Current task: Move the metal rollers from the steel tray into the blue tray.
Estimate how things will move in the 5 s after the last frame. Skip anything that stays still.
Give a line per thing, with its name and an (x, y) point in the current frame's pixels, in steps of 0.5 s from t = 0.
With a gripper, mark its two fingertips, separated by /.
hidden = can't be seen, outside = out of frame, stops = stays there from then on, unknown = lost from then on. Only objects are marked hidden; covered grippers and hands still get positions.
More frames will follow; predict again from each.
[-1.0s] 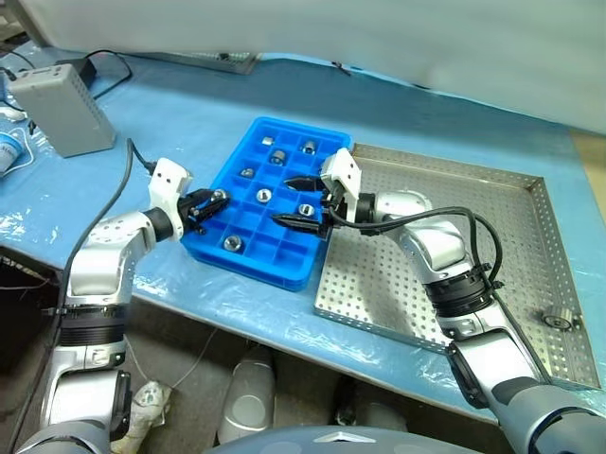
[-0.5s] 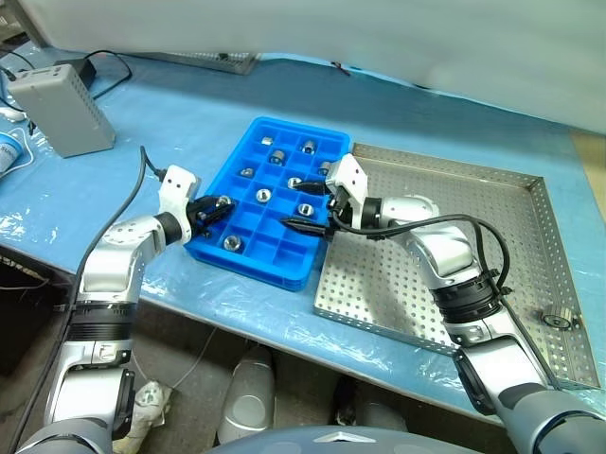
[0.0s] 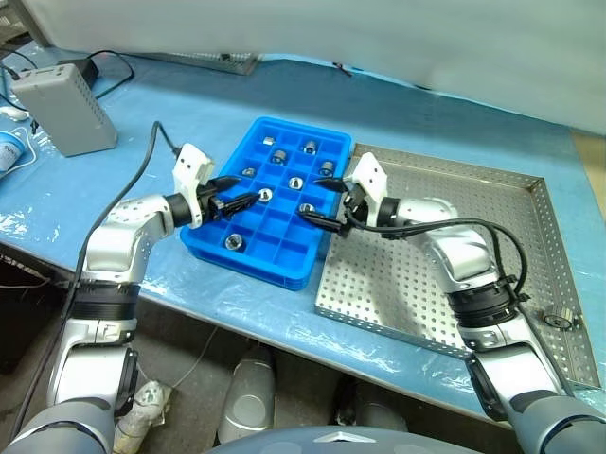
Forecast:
metal roller: hidden (383, 215) (375, 213) (372, 213) (373, 212) (327, 199) (290, 200) (269, 212) (268, 219) (267, 224) (241, 230)
metal roller: (559, 318) hidden (515, 277) (515, 277) (515, 277) (518, 280) (537, 296) (551, 309) (549, 307) (546, 305) (511, 274)
left gripper: (241, 179)/(260, 195) (320, 178)/(333, 201) (317, 183)/(329, 205) (313, 186)/(325, 208) (312, 187)/(325, 209) (271, 170)/(285, 192) (225, 180)/(244, 199) (218, 184)/(238, 201) (227, 182)/(246, 199) (280, 182)/(295, 201) (333, 190)/(347, 210)
right gripper: (313, 181)/(297, 214) (391, 184)/(360, 202) (386, 201)/(360, 211) (382, 206)/(357, 216) (379, 206)/(359, 214) (327, 189)/(311, 203) (290, 190)/(276, 207) (267, 201)/(257, 220) (271, 200)/(259, 228) (355, 180)/(332, 201) (483, 195)/(444, 209)

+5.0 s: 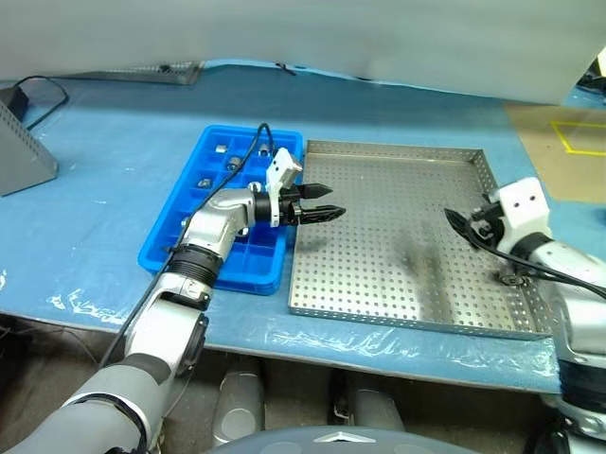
metal roller: (187, 224) (190, 225) (192, 225) hidden hidden hidden hidden hidden (239, 206) hidden hidden
metal roller: (241, 230) hidden hidden hidden hidden hidden (251, 230) (266, 227) (281, 223) stops
metal roller: (511, 274) (512, 275) (515, 277) (517, 283) (520, 290) (508, 274) (463, 242) (388, 233) (314, 223) (301, 238) (298, 252)
left gripper: (333, 190)/(347, 210) (334, 195)/(347, 216) (330, 200)/(344, 220) (331, 200)/(345, 221) (332, 201)/(345, 222) (331, 199)/(345, 220) (313, 197)/(327, 218) (272, 198)/(289, 218) (232, 198)/(250, 218) (241, 195)/(259, 214) (264, 187)/(282, 204)
right gripper: (483, 195)/(444, 209) (501, 223)/(471, 247) (516, 246)/(496, 277) (516, 261)/(500, 286) (517, 276)/(504, 295) (500, 265)/(490, 281) (448, 234)/(440, 248) (373, 226)/(367, 240) (297, 218)/(294, 231) (311, 213)/(302, 228) (348, 195)/(333, 212)

